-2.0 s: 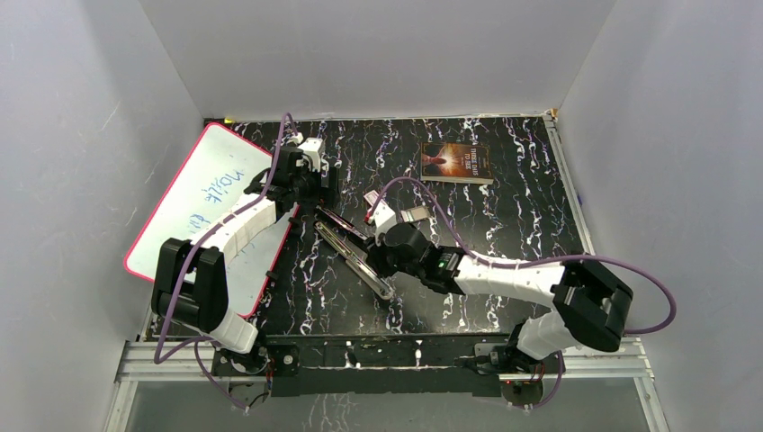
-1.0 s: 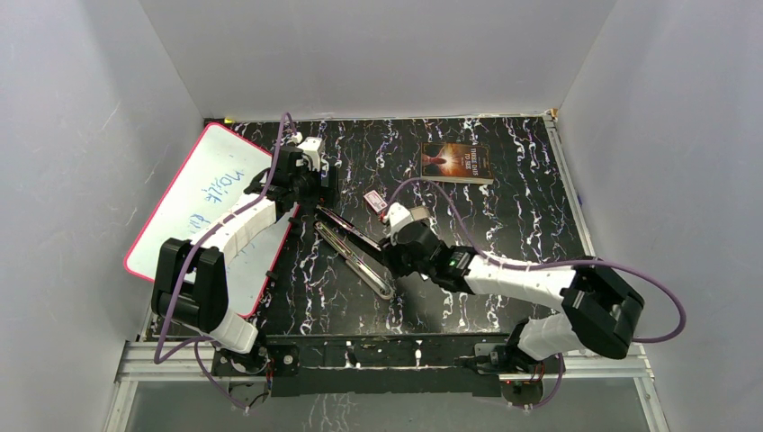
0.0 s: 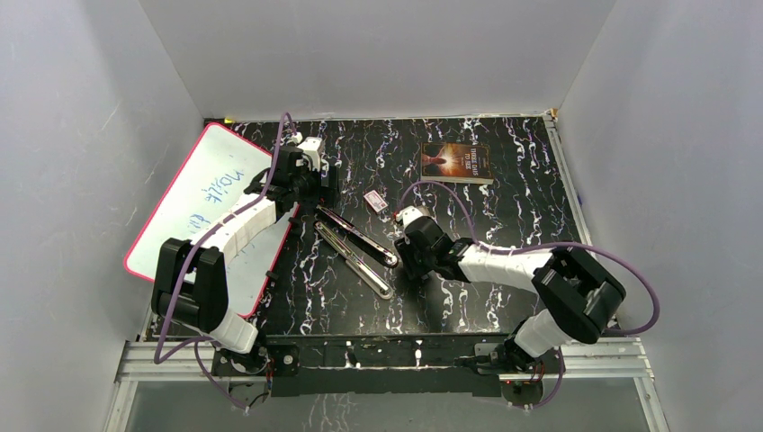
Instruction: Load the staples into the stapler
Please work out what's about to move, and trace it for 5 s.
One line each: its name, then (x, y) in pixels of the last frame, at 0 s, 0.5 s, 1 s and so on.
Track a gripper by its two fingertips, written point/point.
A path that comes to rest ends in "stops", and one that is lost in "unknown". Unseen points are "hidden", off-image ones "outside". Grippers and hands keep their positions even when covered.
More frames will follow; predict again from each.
robot's right gripper: (405, 267)/(416, 260) (408, 261)/(411, 259) (410, 251)/(412, 250) (361, 273)/(363, 270) (330, 293)/(332, 290) (325, 294)/(327, 292) (322, 296)/(325, 289) (325, 297)/(329, 289) (326, 295)/(328, 289) (326, 293)/(327, 291) (322, 289)/(323, 287)

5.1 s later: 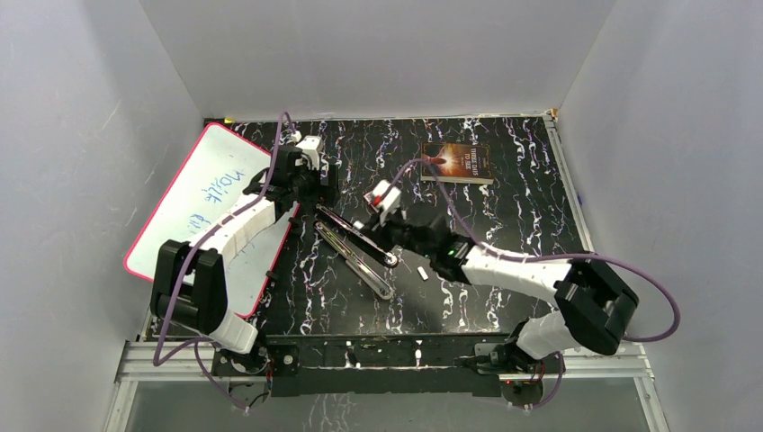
robot's right gripper: (360, 229)/(362, 227) (390, 228)/(392, 226) (375, 236)/(377, 234) (374, 241)/(376, 239) stops

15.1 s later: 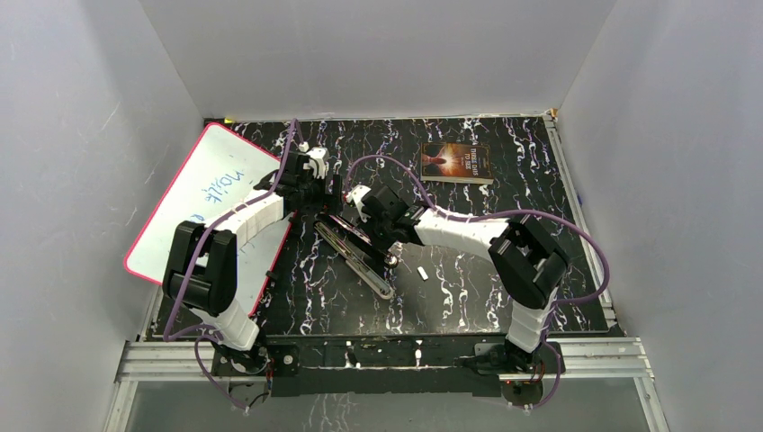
robot's right gripper: (374, 245)/(375, 243) (374, 245)/(376, 243) (373, 246)/(376, 242) (377, 248)/(383, 243) (377, 237)/(386, 231) (372, 243)/(382, 237) (372, 244)/(381, 239) (374, 244)/(379, 242) (376, 243)/(378, 242) (377, 233)/(379, 232) (390, 236)/(392, 235)

